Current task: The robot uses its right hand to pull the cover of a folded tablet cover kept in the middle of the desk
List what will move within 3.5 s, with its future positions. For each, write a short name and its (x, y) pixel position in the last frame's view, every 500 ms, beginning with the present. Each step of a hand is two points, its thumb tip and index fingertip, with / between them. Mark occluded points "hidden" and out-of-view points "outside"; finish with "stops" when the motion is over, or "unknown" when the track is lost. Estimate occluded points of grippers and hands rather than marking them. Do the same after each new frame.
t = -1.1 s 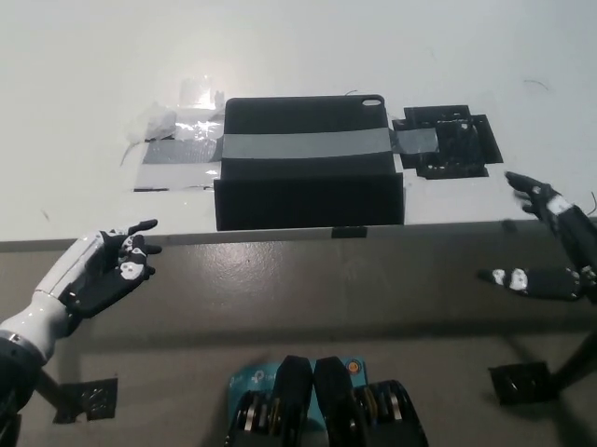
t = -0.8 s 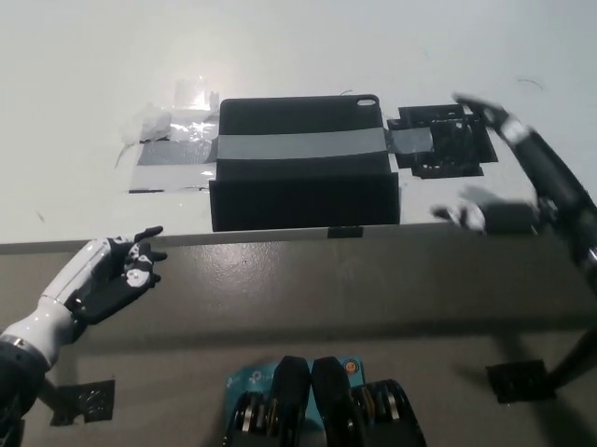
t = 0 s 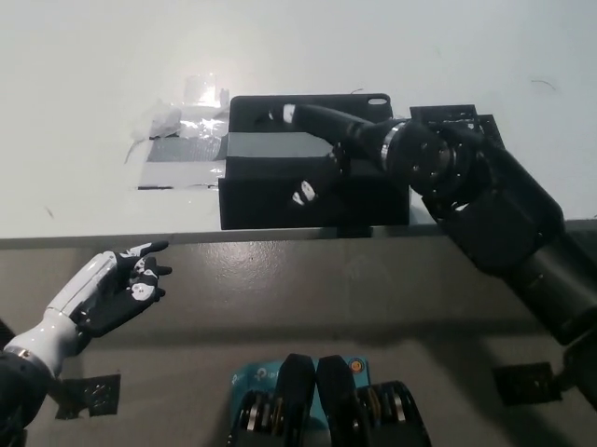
black tablet cover: (308, 164) (308, 164) (308, 164) (308, 164) (308, 164) (304, 167) (306, 201) (309, 198)
left robot hand: (151, 259)/(167, 244) (153, 256)/(170, 240) (154, 254)/(171, 237) (152, 253)/(170, 237) (154, 242)/(172, 224) (155, 239)/(173, 223) stops
right robot hand: (289, 205)/(261, 117) (340, 220)/(305, 145) (320, 248)/(278, 174) (349, 248)/(301, 174) (316, 248)/(282, 170) (285, 267)/(261, 180) (325, 306)/(298, 218) (334, 323)/(326, 232)

